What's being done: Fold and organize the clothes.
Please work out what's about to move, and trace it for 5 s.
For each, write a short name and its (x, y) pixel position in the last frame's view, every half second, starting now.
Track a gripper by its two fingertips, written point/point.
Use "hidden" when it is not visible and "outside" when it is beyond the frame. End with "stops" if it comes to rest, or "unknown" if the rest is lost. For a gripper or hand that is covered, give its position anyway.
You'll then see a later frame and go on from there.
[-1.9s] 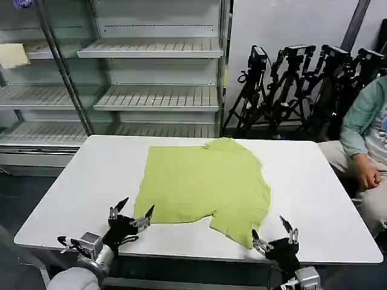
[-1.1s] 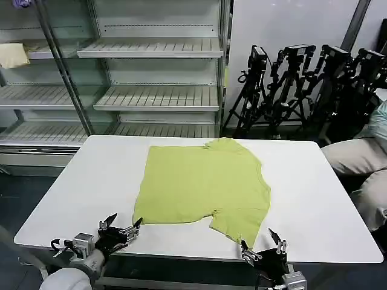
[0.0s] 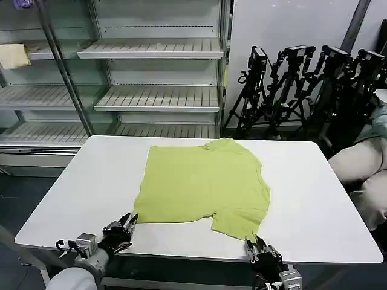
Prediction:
lime green t-shirt: (204, 186) (204, 185) (203, 179) (202, 172) (201, 170) (201, 170) (201, 170) (201, 170) (201, 170) (202, 180) (203, 190)
robot's left gripper: (135, 218)/(136, 218) (138, 211)/(139, 212) (142, 187)/(143, 187) (142, 176)/(143, 176) (143, 174)/(144, 174) (134, 173)/(152, 173) (128, 172)/(147, 173) (131, 184)/(150, 185) (142, 187)/(142, 187) (142, 190)/(142, 190) (138, 204)/(138, 204)
robot's right gripper: (251, 236)/(251, 236) (253, 215)/(253, 215) (248, 184)/(248, 184) (241, 168)/(241, 168) (240, 166)/(240, 166) (229, 168)/(248, 162) (239, 171)/(258, 167) (252, 186)/(272, 182) (260, 190)/(260, 190) (260, 193)/(260, 193) (265, 207)/(265, 207)

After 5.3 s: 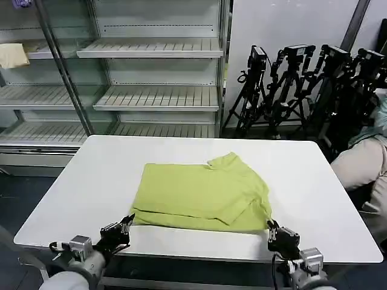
lime green t-shirt: (203, 196) (202, 204) (202, 204) (202, 204) (202, 204) (202, 204) (202, 204) (201, 203) (200, 202) (198, 202) (197, 204)
robot's left gripper: (133, 215)/(134, 215) (114, 221)/(137, 224) (114, 193)/(137, 198) (128, 170)/(148, 174) (135, 167)/(153, 170) (134, 166)/(151, 169) (134, 168)/(151, 171) (143, 171)/(144, 171) (145, 172)/(145, 172) (145, 168)/(146, 168) (144, 173)/(144, 173)
robot's right gripper: (265, 218)/(265, 218) (256, 225)/(280, 218) (256, 190)/(280, 185) (241, 157)/(261, 154) (237, 145)/(255, 143) (234, 152)/(251, 149) (228, 155)/(245, 153) (233, 157)/(233, 157) (230, 157)/(230, 157) (232, 154)/(232, 154) (237, 159)/(237, 159)

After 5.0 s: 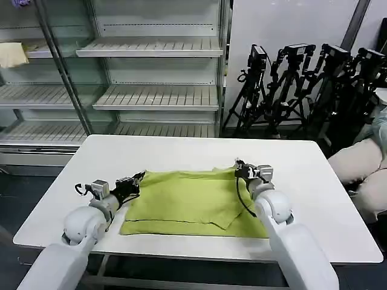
lime green t-shirt: (197, 204) (197, 209) (198, 212) (199, 213) (199, 213) (199, 213) (198, 212) (183, 210) (146, 205) (160, 206) (171, 207)
robot's left gripper: (144, 173)/(144, 173) (141, 183)/(142, 183) (143, 194)/(143, 194) (129, 190)/(148, 196) (124, 199)/(144, 199) (132, 206)/(132, 206) (139, 209)/(139, 209) (119, 200)/(120, 200) (81, 183)/(81, 183) (123, 177)/(123, 177) (168, 185)/(168, 185)
robot's right gripper: (237, 159)/(237, 159) (240, 174)/(240, 174) (246, 181)/(246, 181) (238, 184)/(258, 180) (243, 183)/(264, 179) (244, 184)/(265, 180) (244, 186)/(266, 182) (242, 186)/(264, 182) (245, 186)/(267, 182) (259, 182)/(282, 179) (276, 171)/(302, 167)

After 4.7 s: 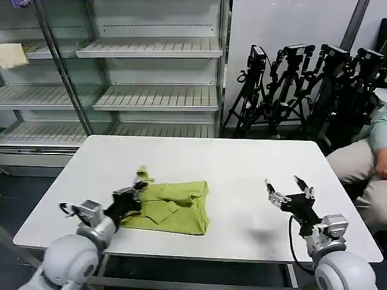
lime green t-shirt: (168, 207) (172, 207) (172, 208) (172, 208) (172, 208) (172, 208) (173, 208) (142, 202) (111, 195) (95, 191) (141, 203)
robot's left gripper: (144, 181)/(144, 181) (178, 185)/(178, 185) (176, 176)/(196, 183) (160, 162)/(181, 166) (140, 189)/(160, 191) (143, 198)/(143, 198) (143, 201)/(144, 201) (137, 199)/(137, 199) (65, 183)/(65, 183) (86, 165)/(86, 165) (170, 192)/(170, 192)
robot's right gripper: (267, 177)/(291, 173) (279, 167)/(306, 164) (278, 165)/(305, 161) (275, 165)/(301, 161) (273, 167)/(300, 163) (271, 168)/(297, 164) (270, 169)/(296, 165) (268, 168)/(295, 164) (267, 168)/(293, 164) (267, 172)/(293, 168) (272, 170)/(299, 166)

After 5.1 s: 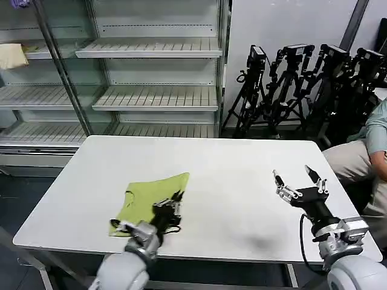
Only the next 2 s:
lime green t-shirt: (150, 205) (174, 208) stops
robot's left gripper: (179, 192)/(179, 192) (202, 185)/(224, 196) (158, 162)/(180, 170) (106, 149)/(130, 156) unknown
robot's right gripper: (274, 168)/(301, 164) (277, 157)/(304, 152) (271, 156)/(297, 151) (264, 161)/(289, 155) unknown

